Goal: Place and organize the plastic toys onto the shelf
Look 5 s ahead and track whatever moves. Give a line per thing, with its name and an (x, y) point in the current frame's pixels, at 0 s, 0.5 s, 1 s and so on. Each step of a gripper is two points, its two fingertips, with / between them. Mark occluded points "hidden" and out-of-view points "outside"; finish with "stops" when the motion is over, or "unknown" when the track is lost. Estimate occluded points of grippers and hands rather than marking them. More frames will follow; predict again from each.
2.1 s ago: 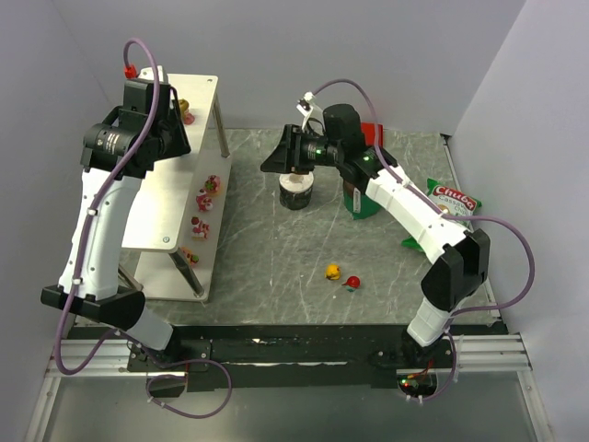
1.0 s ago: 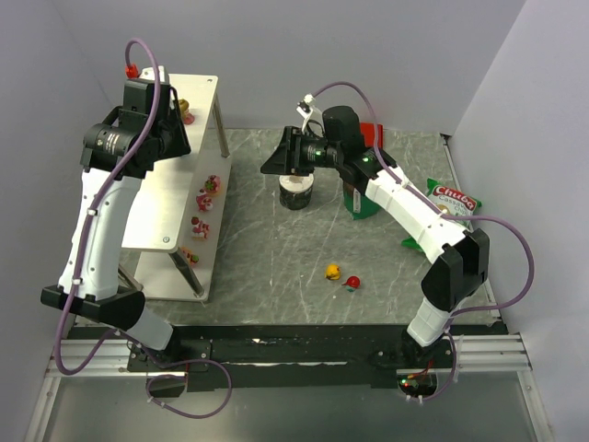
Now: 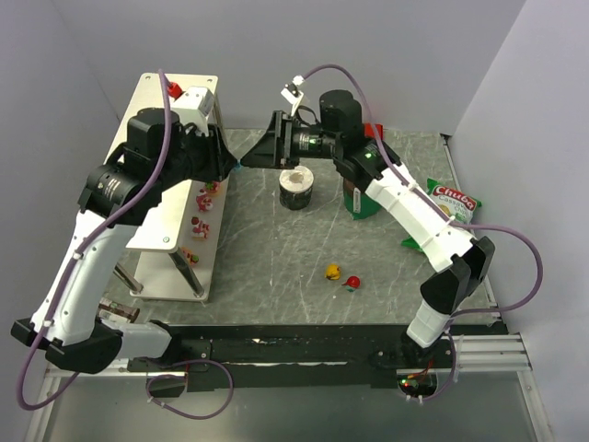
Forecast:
robot's left gripper: (225, 159)/(236, 161) (225, 156)/(236, 158) (224, 154)/(235, 157) (225, 156)/(237, 159) (225, 155)/(236, 158) (221, 154)/(233, 156) (216, 155)/(228, 157) (192, 149)/(205, 148) (159, 141)/(173, 139) (161, 135)/(174, 133) (166, 134)/(178, 132)
robot's right gripper: (241, 161)/(249, 162) (238, 166)/(241, 167) (238, 162)/(241, 163) (241, 149)/(247, 151) (233, 153)/(239, 155) (230, 156)/(236, 157) (224, 162)/(230, 163) (259, 153)/(276, 160) (279, 170)/(297, 177) (285, 168)/(303, 174) (287, 169)/(304, 175)

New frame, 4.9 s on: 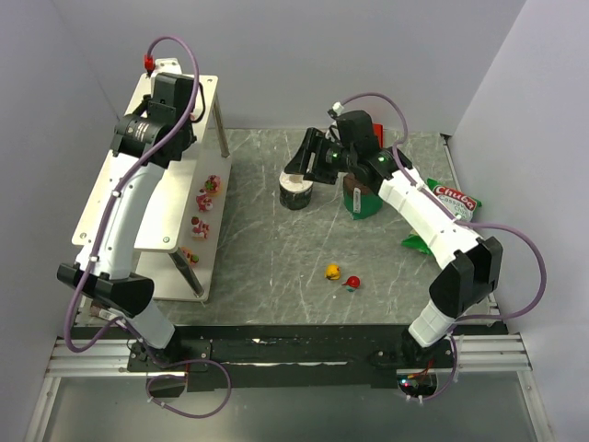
robot's left gripper: (165, 134)/(178, 132) (168, 133)/(180, 132) (168, 135)/(185, 133) (166, 138)/(193, 134) (153, 137)/(190, 132) (150, 131)/(194, 128) (297, 176)/(323, 198) (332, 252)/(347, 283) (319, 266)/(330, 294) (325, 261)/(336, 287) (326, 259)/(335, 280)
robot's right gripper: (286, 169)/(304, 175) (285, 170)/(302, 176) (284, 171)/(300, 177) (283, 170)/(299, 177) (283, 170)/(299, 177) (289, 171)/(307, 178) (347, 194)/(366, 204) (377, 195)/(396, 208) (378, 196)/(397, 209) stops

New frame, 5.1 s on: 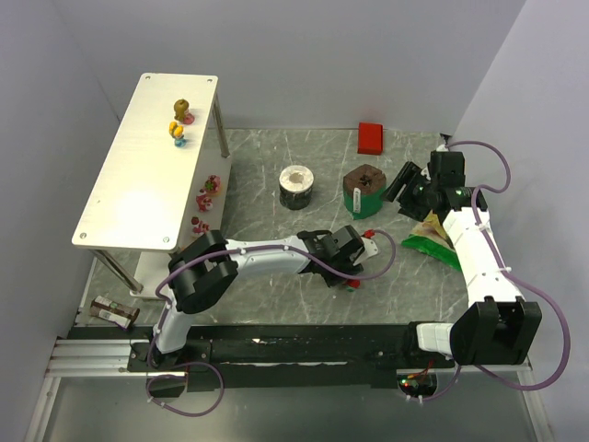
robot's left gripper: (327, 259)/(336, 278) (330, 265)/(335, 275) (318, 234)/(327, 244) (280, 201)/(294, 206) (220, 171)/(236, 171) (163, 158)/(180, 156) (160, 165)/(176, 163) (156, 176)/(173, 174) (158, 176)/(175, 174) (161, 171)/(178, 169) (163, 175)/(185, 173)
robot's right gripper: (382, 197)/(400, 209) (382, 197)/(399, 210) (380, 193)/(396, 205) (368, 188)/(384, 199) (352, 184)/(368, 194) (349, 179)/(366, 188) (346, 181)/(363, 189) (337, 178)/(354, 186) (329, 181)/(347, 188) (328, 182)/(345, 189) (320, 180)/(337, 186)

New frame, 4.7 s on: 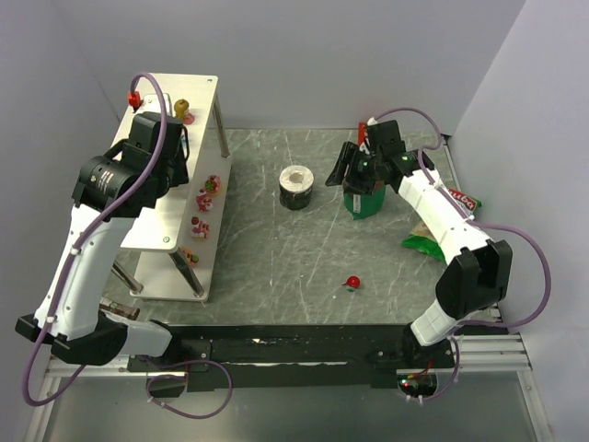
robot's left gripper: (161, 170)/(178, 169) (163, 174)/(187, 172) (160, 175)/(187, 173) (156, 178)/(176, 176) (154, 179)/(176, 177) (137, 170)/(172, 166) (228, 139)/(254, 153) (337, 227)/(355, 257) (349, 266)/(359, 297) (351, 275)/(357, 301) (345, 270)/(352, 291)
robot's right gripper: (327, 183)/(344, 190) (318, 180)/(335, 186) (318, 182)/(335, 188) (318, 182)/(335, 188) (317, 182)/(334, 188) (317, 182)/(336, 189) (334, 187)/(354, 195) (377, 188)/(396, 200) (391, 196)/(410, 210) stops

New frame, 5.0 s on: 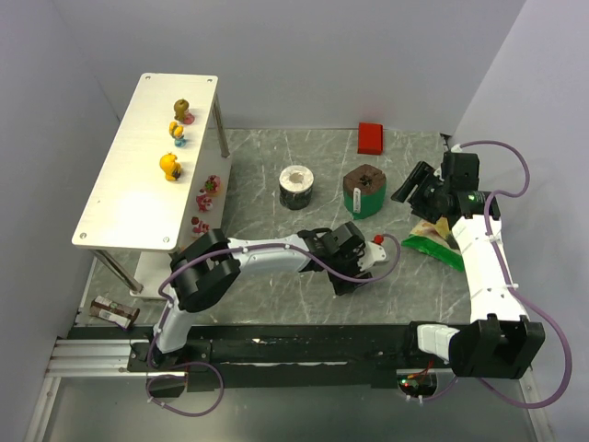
robot's left gripper: (345, 271)/(351, 292) (345, 277)/(351, 296) (349, 278)/(353, 291) (347, 275)/(351, 286) (323, 232)/(335, 239) (275, 216)/(290, 219) (195, 183)/(211, 180) (165, 195)/(182, 192) (154, 202)/(171, 199) stops
robot's right gripper: (394, 196)/(413, 210) (394, 196)/(413, 209) (394, 195)/(413, 209) (393, 195)/(411, 208) (390, 192)/(408, 204) (369, 193)/(388, 203) (362, 194)/(381, 203) (362, 192)/(381, 200) (361, 193)/(379, 201) stops

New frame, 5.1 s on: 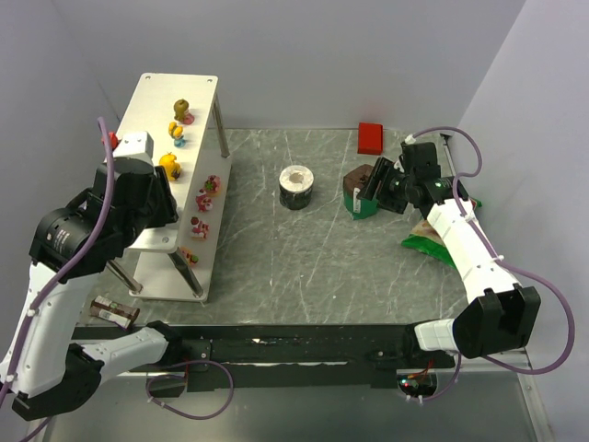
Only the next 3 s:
robot's left gripper: (158, 204)/(174, 202) (156, 205)/(173, 203) (158, 202)/(177, 200) (150, 204)/(182, 199) (129, 193)/(168, 186) (100, 180)/(142, 167) (107, 161)/(147, 147)
robot's right gripper: (358, 196)/(377, 204) (358, 196)/(377, 205) (358, 198)/(377, 206) (358, 199)/(377, 207) (358, 199)/(376, 207) (357, 197)/(375, 205) (356, 180)/(377, 187)

